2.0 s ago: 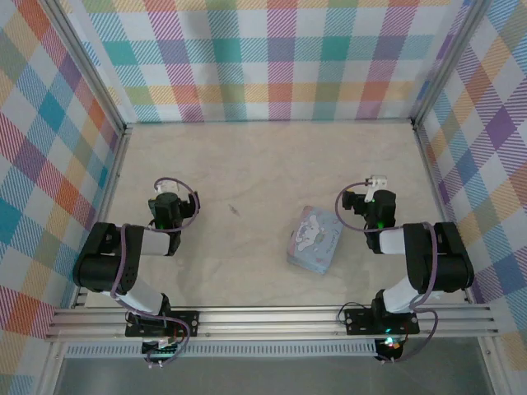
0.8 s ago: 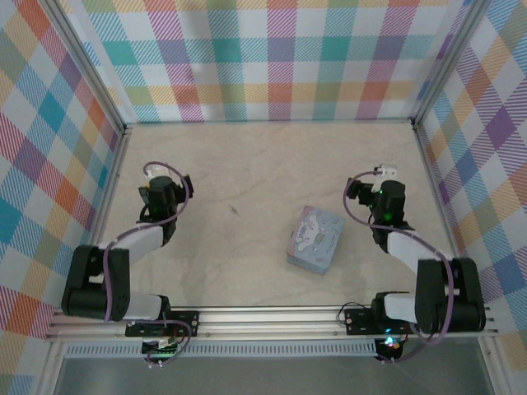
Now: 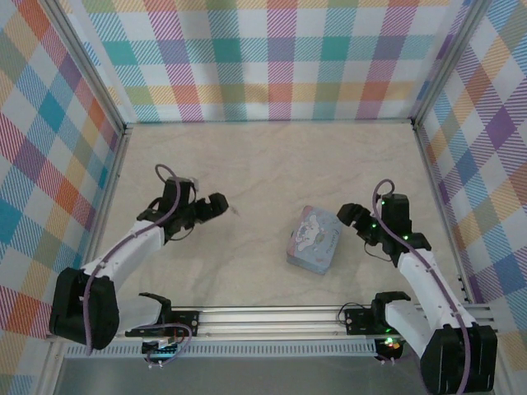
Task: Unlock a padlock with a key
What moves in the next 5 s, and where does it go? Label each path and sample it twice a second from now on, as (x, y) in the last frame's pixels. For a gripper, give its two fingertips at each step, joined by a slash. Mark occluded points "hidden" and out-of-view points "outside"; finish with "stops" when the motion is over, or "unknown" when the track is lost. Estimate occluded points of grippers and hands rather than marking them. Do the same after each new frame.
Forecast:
blue cartoon tin box: (315, 239) (308, 237) (296, 231) (293, 230) (293, 230) (290, 227) (277, 215) (277, 216) (277, 220) (281, 215) (285, 207)
small padlock: (292, 235) (285, 237) (273, 238) (271, 239) (271, 239) (269, 237) (261, 228) (262, 230) (269, 238) (280, 237) (285, 229)
robot's left gripper: (199, 211)/(222, 202) (207, 229)/(230, 223) (212, 221)/(236, 216) (239, 193)/(261, 192) (263, 192)/(282, 193) (260, 211)/(278, 212) (249, 210)/(270, 211) (257, 179)/(278, 181) (252, 202)/(271, 203) (254, 212)/(270, 211) (258, 203)/(275, 202)
robot's right gripper: (343, 212)/(359, 224) (321, 221)/(337, 231) (293, 199)/(311, 207) (311, 216)/(331, 223) (306, 249)/(326, 257) (297, 235)/(314, 244) (287, 219)/(305, 226) (287, 220)/(306, 227) (293, 216)/(309, 223) (297, 199)/(310, 204) (300, 191)/(314, 197)

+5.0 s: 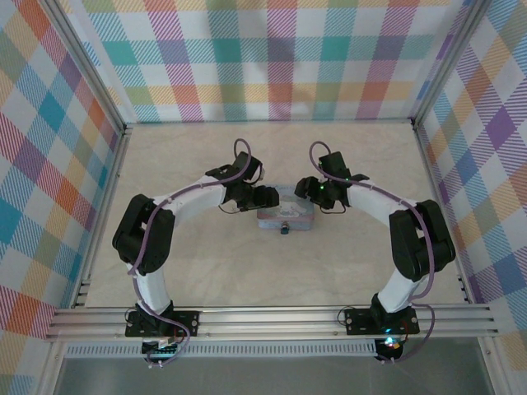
small metal keys: (234, 211) (234, 211) (234, 211) (234, 211) (234, 211) (233, 209) (233, 198) (257, 194) (275, 202) (278, 202) (281, 202)
robot's left gripper: (258, 203)/(275, 202) (241, 192)/(263, 190) (224, 199)/(240, 197) (225, 201)/(237, 199) (227, 205)/(233, 204) (227, 203)/(228, 203) (226, 187)/(227, 187) (256, 185)/(257, 185) (275, 194)/(275, 194) (282, 196)/(282, 196) (283, 196)/(284, 196)
robot's right gripper: (300, 191)/(314, 197) (305, 187)/(324, 193) (304, 198)/(320, 200) (289, 216)/(304, 215) (289, 216)/(304, 214) (290, 214)/(306, 213) (291, 216)/(307, 214) (284, 214)/(294, 212) (278, 214)/(287, 211) (279, 207)/(288, 203) (281, 202)/(285, 200)

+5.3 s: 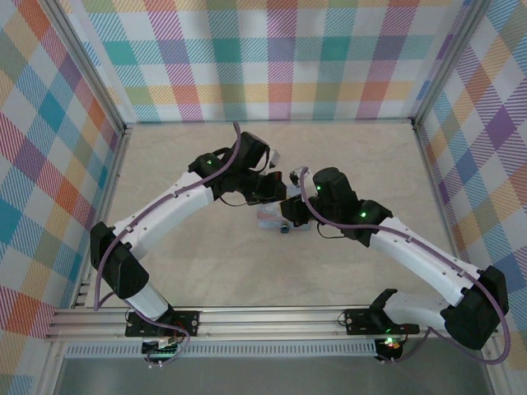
small metal keys: (282, 202) hidden hidden hidden hidden (284, 204) (285, 207) (287, 207) (286, 211) stops
robot's left gripper: (284, 196)/(284, 196) (285, 195)/(285, 195) (286, 195)/(286, 195) (286, 195)/(286, 195) (285, 194)/(285, 194) (284, 193)/(286, 193) (268, 187)/(283, 185) (269, 202)/(276, 203) (284, 209)/(285, 210) (287, 212)/(287, 213) (286, 216)/(286, 216)
robot's right gripper: (283, 202)/(285, 201) (283, 202)/(291, 198) (285, 201)/(297, 196) (287, 200)/(296, 195) (287, 198)/(290, 197) (287, 197)/(287, 197) (290, 203)/(291, 203) (292, 202)/(292, 202) (289, 205)/(289, 204) (288, 204)/(290, 201) (290, 199)/(294, 196)

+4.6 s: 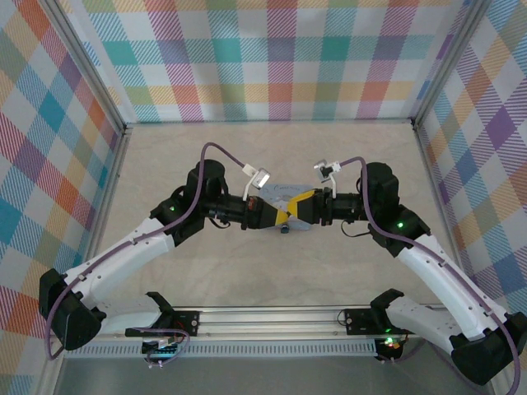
robot's left gripper: (287, 215)/(287, 215) (285, 215)/(285, 215) (286, 214)/(286, 214) (285, 214)/(286, 214) (284, 213)/(284, 213) (284, 213)/(284, 213) (281, 211)/(285, 215) (282, 211)/(284, 213) (282, 210)/(285, 213) (277, 207)/(281, 211) (277, 207)/(280, 211)

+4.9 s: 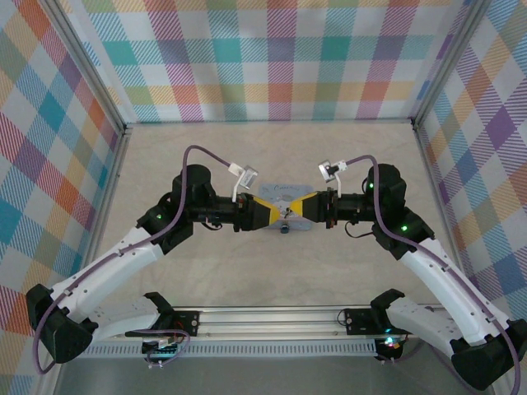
small metal keys: (287, 212) (287, 211) (288, 210) (288, 209) (289, 210) (287, 210) (287, 215) (287, 222) (287, 225) (286, 222) (275, 207)
robot's left gripper: (276, 206)/(279, 211) (283, 210)/(284, 212) (281, 208)/(284, 211) (286, 209)/(287, 212) (289, 210)/(291, 212) (287, 215)/(287, 215) (286, 217)/(286, 217) (286, 226)/(286, 226) (286, 228)/(286, 228) (284, 227)/(285, 229) (260, 200)/(271, 203)
robot's right gripper: (292, 202)/(292, 202) (291, 200)/(291, 200) (291, 199)/(291, 199) (291, 198)/(291, 198) (291, 199)/(292, 199) (293, 198)/(293, 198) (292, 206)/(295, 202) (289, 215)/(290, 213) (287, 217)/(287, 216) (289, 216)/(289, 215) (298, 197)/(298, 196)

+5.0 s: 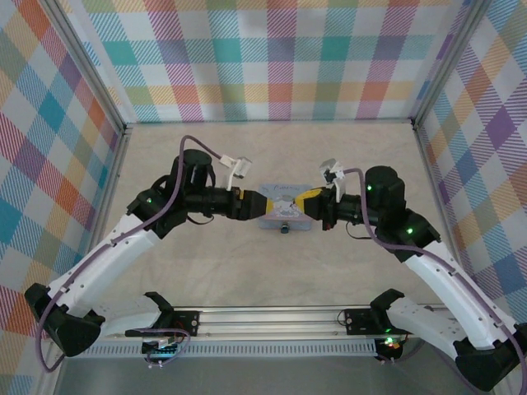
small metal keys: (275, 207) (275, 179) (278, 179) (278, 181) (278, 184) (265, 188) (257, 193) (260, 192) (264, 191) (268, 190) (268, 188)
robot's left gripper: (260, 200)/(271, 204) (265, 185)/(275, 173) (274, 181)/(278, 170) (277, 179)/(279, 174) (279, 177)/(279, 177) (264, 178)/(264, 178) (254, 178)/(254, 178) (261, 176)/(261, 176) (263, 174)/(263, 174) stops
robot's right gripper: (298, 197)/(298, 197) (293, 180)/(293, 180) (284, 178)/(284, 177) (278, 180)/(278, 179) (281, 187)/(281, 186) (280, 203)/(306, 174) (287, 189)/(301, 184) (279, 182)/(280, 182) (272, 185)/(272, 184) stops

